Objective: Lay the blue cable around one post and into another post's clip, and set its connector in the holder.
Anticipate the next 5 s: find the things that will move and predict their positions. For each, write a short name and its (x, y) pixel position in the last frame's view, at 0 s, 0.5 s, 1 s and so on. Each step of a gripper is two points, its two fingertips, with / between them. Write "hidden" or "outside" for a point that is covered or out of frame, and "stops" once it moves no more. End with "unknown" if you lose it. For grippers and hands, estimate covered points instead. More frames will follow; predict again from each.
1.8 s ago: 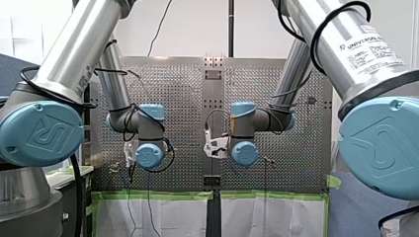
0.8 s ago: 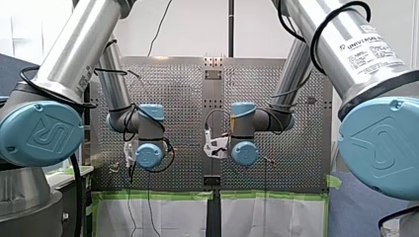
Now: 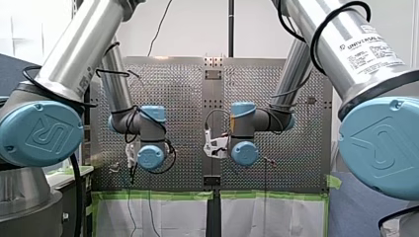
blue cable: (150, 191) (149, 195) (148, 195) (150, 194) (148, 186) (147, 175) (146, 164) (147, 153) (145, 141) (135, 126) (116, 113)
left gripper: (160, 151)/(160, 155) (158, 160)/(158, 164) (158, 161)/(158, 164) (159, 159)/(159, 162) (159, 151)/(159, 154) (158, 137)/(158, 140) (158, 119)/(158, 122) (160, 98)/(160, 101) (159, 74)/(159, 77) (153, 52)/(153, 56) (144, 37)/(144, 40)
right gripper: (238, 148)/(238, 151) (238, 148)/(238, 151) (234, 149)/(234, 152) (235, 147)/(235, 150) (235, 135)/(235, 138) (232, 113)/(232, 115) (231, 87)/(231, 90) (230, 72)/(230, 75) (227, 65)/(227, 67) (221, 67)/(221, 70) (219, 56)/(219, 59)

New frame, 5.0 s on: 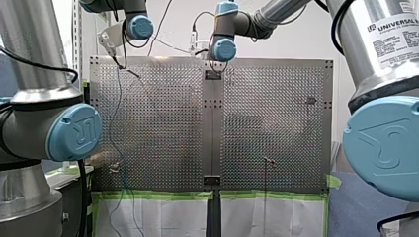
blue cable: (116, 113) (119, 113) (115, 111) (110, 109) (106, 108) (104, 108) (106, 110) (109, 112) (113, 115) (116, 117) (119, 119)
left gripper: (144, 37)/(144, 40) (137, 43)/(138, 46) (129, 48)/(129, 52) (118, 54)/(118, 58) (107, 61)/(107, 64) (100, 66)/(100, 70) (107, 73)/(107, 76) (114, 77)/(115, 80) (117, 82)/(117, 85) (119, 85)/(119, 88) (121, 86)/(122, 89)
right gripper: (219, 56)/(219, 59) (217, 51)/(217, 54) (213, 51)/(213, 54) (209, 55)/(209, 58) (206, 59)/(206, 62) (205, 65)/(205, 67) (208, 69)/(208, 72) (210, 74)/(210, 76) (212, 79)/(212, 82) (214, 86)/(214, 89) (219, 98)/(219, 100)

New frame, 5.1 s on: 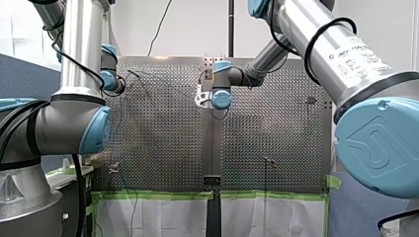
blue cable: (120, 119) (124, 118) (128, 117) (135, 115) (142, 114) (149, 113) (156, 112) (161, 112) (163, 114) stops
right gripper: (220, 100)/(220, 103) (227, 114)/(227, 116) (234, 127)/(234, 130) (246, 153)/(246, 156) (260, 176)/(260, 178) (276, 196)/(276, 198) (291, 216)/(291, 219) (305, 219)/(305, 222) (317, 205)/(317, 207) (317, 195)/(317, 198) (314, 188)/(314, 191)

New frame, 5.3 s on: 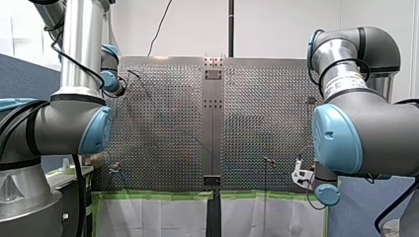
left gripper: (124, 90)/(122, 93) (127, 97)/(124, 100) (126, 98)/(123, 101) (125, 94)/(122, 97) (126, 92)/(123, 94) (124, 87)/(121, 89) (118, 71)/(115, 73) (128, 52)/(124, 54) (130, 55)/(126, 57) (131, 56)/(127, 58) (130, 61)/(126, 62)

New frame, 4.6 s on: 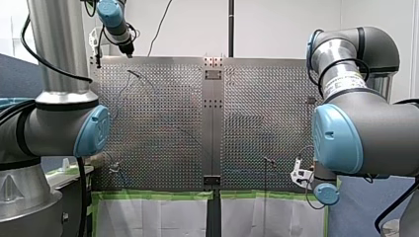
left gripper: (132, 56)/(128, 58) (130, 62)/(126, 64) (124, 63)/(120, 64) (119, 64)/(115, 64) (119, 64)/(115, 64) (123, 62)/(119, 63) (133, 71)/(129, 72) (146, 87)/(143, 88) (160, 102)/(156, 105) (173, 114)/(170, 117) (188, 124)/(185, 126)

